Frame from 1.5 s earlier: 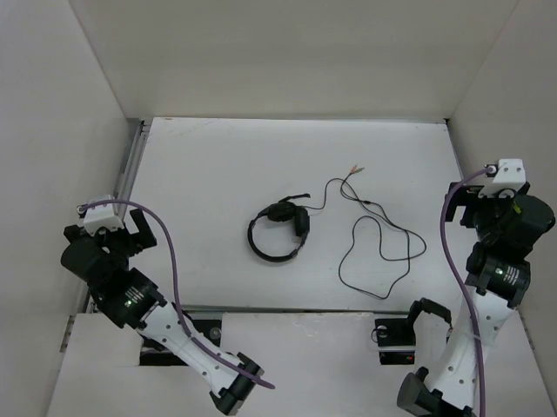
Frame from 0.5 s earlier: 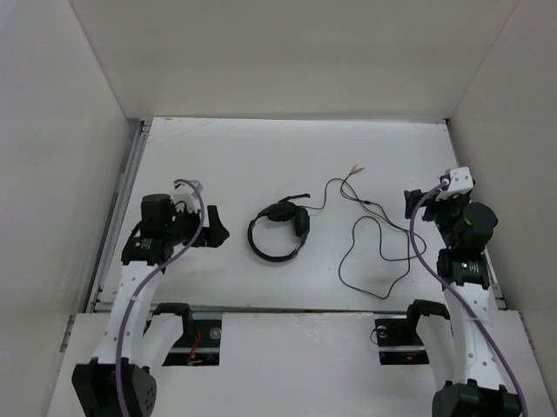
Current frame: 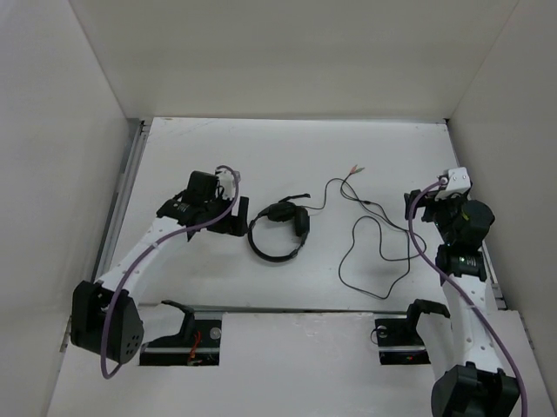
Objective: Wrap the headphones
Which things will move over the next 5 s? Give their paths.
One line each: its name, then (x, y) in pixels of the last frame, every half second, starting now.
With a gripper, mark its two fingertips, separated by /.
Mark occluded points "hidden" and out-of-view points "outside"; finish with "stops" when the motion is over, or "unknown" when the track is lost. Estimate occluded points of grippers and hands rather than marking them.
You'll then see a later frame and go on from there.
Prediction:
black wired headphones: (280, 226) (280, 226) (280, 227) (275, 232) (274, 232) (273, 232) (273, 231) (243, 144) (237, 134) (232, 125) (231, 120)
robot's left gripper: (220, 223)/(246, 230) (227, 231)/(251, 233) (247, 240)/(255, 241) (241, 223)/(245, 225) (235, 221)/(248, 225) (235, 234)/(242, 236) (240, 226)/(243, 227) (202, 143)/(205, 143) (188, 150)/(191, 150) (189, 145)/(192, 144) (201, 125)/(203, 124)
robot's right gripper: (406, 192)/(438, 186) (410, 197)/(442, 193) (415, 197)/(447, 194) (416, 196)/(448, 194) (418, 195)/(451, 193) (421, 195)/(454, 194) (418, 195)/(451, 192) (381, 157)/(412, 141) (307, 190)/(323, 169) (272, 187)/(282, 165) (250, 174)/(260, 156)

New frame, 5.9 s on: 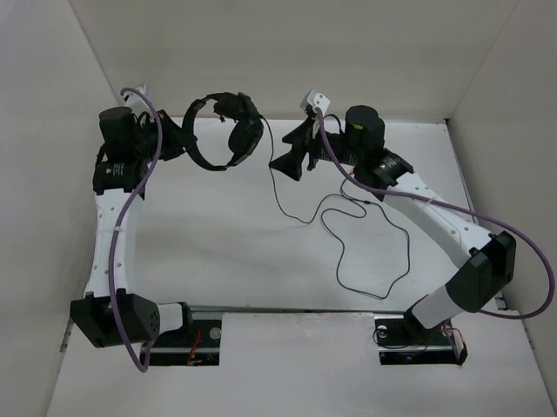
black wired headphones: (226, 129) (227, 114) (223, 96) (212, 85) (211, 96) (235, 153) (278, 204) (290, 190) (288, 153) (274, 105) (259, 88)
robot's left gripper: (193, 138)/(195, 137) (198, 123)/(201, 122) (191, 104)/(193, 103) (178, 90)/(181, 89) (173, 111)/(176, 109) (194, 152)/(197, 152) (247, 177)/(250, 179) (260, 157)/(263, 160) (254, 128)/(257, 129) (237, 92)/(240, 92) (219, 82)/(222, 81)
robot's right gripper: (269, 162)/(281, 140) (254, 149)/(267, 129) (256, 172)/(269, 163) (271, 207)/(271, 207) (301, 160)/(301, 160) (293, 116)/(293, 116) (316, 85)/(316, 85) (329, 95)/(329, 95) (295, 128)/(295, 128) (282, 154)/(282, 154) (278, 155)/(278, 155)

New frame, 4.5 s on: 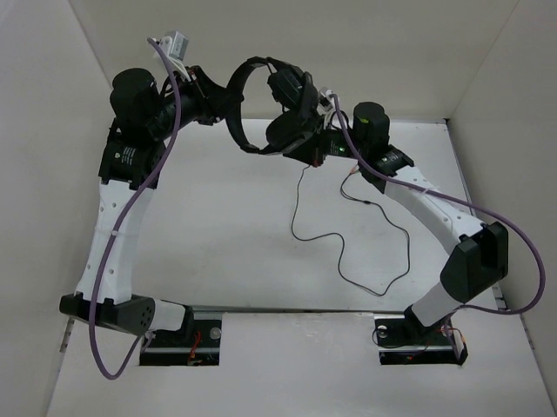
black wired headphones: (275, 106) (260, 88) (243, 63) (226, 44) (233, 71) (255, 132) (278, 169) (287, 174) (286, 172) (282, 148) (266, 97)
robot's left gripper: (238, 93)/(241, 93) (219, 82)/(222, 81) (204, 67)/(207, 66) (192, 62)/(194, 60) (169, 59)/(172, 57) (215, 122)/(218, 123) (234, 146)/(237, 148) (253, 149)/(256, 152) (256, 155)/(259, 158) (250, 113)/(253, 115) (229, 76)/(233, 77)
robot's right gripper: (283, 152)/(283, 152) (278, 154)/(278, 154) (269, 166)/(269, 165) (246, 195)/(247, 193) (243, 205)/(243, 205) (259, 156)/(259, 156) (317, 112)/(317, 112) (310, 103)/(310, 103) (328, 97)/(330, 94) (297, 153)/(299, 151) (255, 196)/(254, 194)

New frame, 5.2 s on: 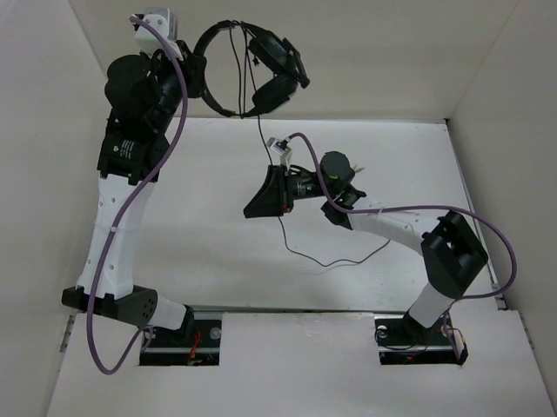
black wired headphones: (252, 69) (242, 68) (232, 68) (228, 76) (221, 79) (219, 89) (226, 100) (230, 96) (230, 89) (232, 99) (241, 123)
robot's left gripper: (199, 56)/(204, 56) (180, 50)/(185, 49) (181, 72)/(185, 71) (182, 97)/(186, 96) (167, 83)/(171, 82) (165, 94)/(169, 93) (183, 110)/(187, 110) (180, 92)/(184, 91) (181, 89)/(185, 88) (181, 92)/(185, 91) (195, 125)/(199, 124)
robot's right gripper: (244, 213)/(243, 210) (239, 216)/(239, 215) (220, 226)/(220, 226) (252, 182)/(252, 182) (254, 190)/(254, 190) (261, 169)/(261, 169) (275, 142)/(275, 142) (237, 186)/(237, 186) (233, 192)/(233, 192) (231, 201)/(231, 201) (244, 169)/(244, 169)

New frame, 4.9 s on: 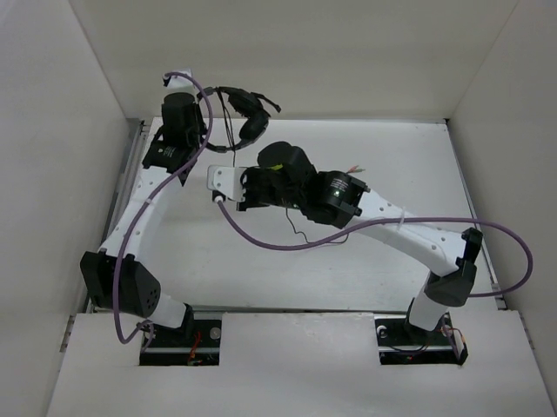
black wired headphones: (235, 116) (259, 144) (282, 171) (285, 170) (283, 141) (260, 100) (236, 59) (224, 44) (247, 99) (258, 141) (278, 166)
robot's left gripper: (190, 117)/(193, 117) (217, 136)/(220, 136) (246, 150)/(249, 151) (255, 147)/(259, 149) (251, 116)/(254, 118) (232, 70)/(236, 71) (185, 45)/(190, 45) (168, 47)/(173, 46) (196, 85)/(201, 85) (215, 123)/(219, 124) (241, 139)/(245, 141)
robot's right gripper: (236, 182)/(236, 182) (269, 136)/(269, 136) (310, 103)/(310, 103) (323, 93)/(323, 93) (318, 112)/(318, 112) (275, 168)/(276, 168) (239, 216)/(239, 215) (225, 225)/(225, 225) (228, 202)/(228, 202) (290, 128)/(290, 128) (325, 89)/(325, 89)

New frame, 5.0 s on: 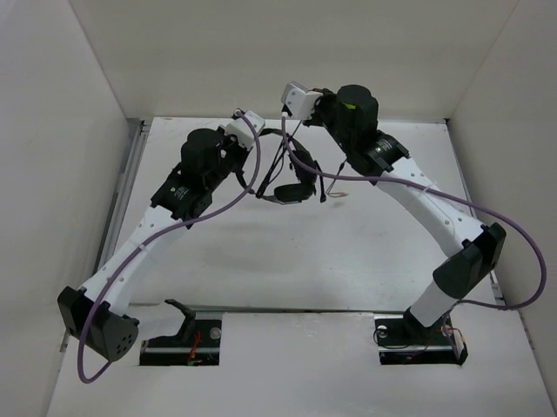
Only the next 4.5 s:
black wired headphones: (280, 169) (287, 172) (284, 119) (273, 71) (257, 44) (245, 27) (233, 19) (229, 16) (240, 60) (259, 114)
robot's left gripper: (245, 141)/(248, 143) (255, 138)/(258, 140) (247, 91)/(251, 93) (226, 47)/(230, 48) (191, 30)/(196, 30) (184, 19)/(189, 19) (168, 13)/(173, 12) (159, 8)/(164, 7) (187, 53)/(192, 54) (224, 102)/(228, 103)
robot's right gripper: (326, 88)/(326, 88) (344, 89)/(344, 89) (314, 118)/(314, 118) (262, 160)/(262, 160) (227, 199)/(227, 199) (222, 208)/(222, 208) (221, 215)/(221, 215) (224, 210)/(224, 210) (245, 161)/(245, 161) (283, 117)/(283, 117)

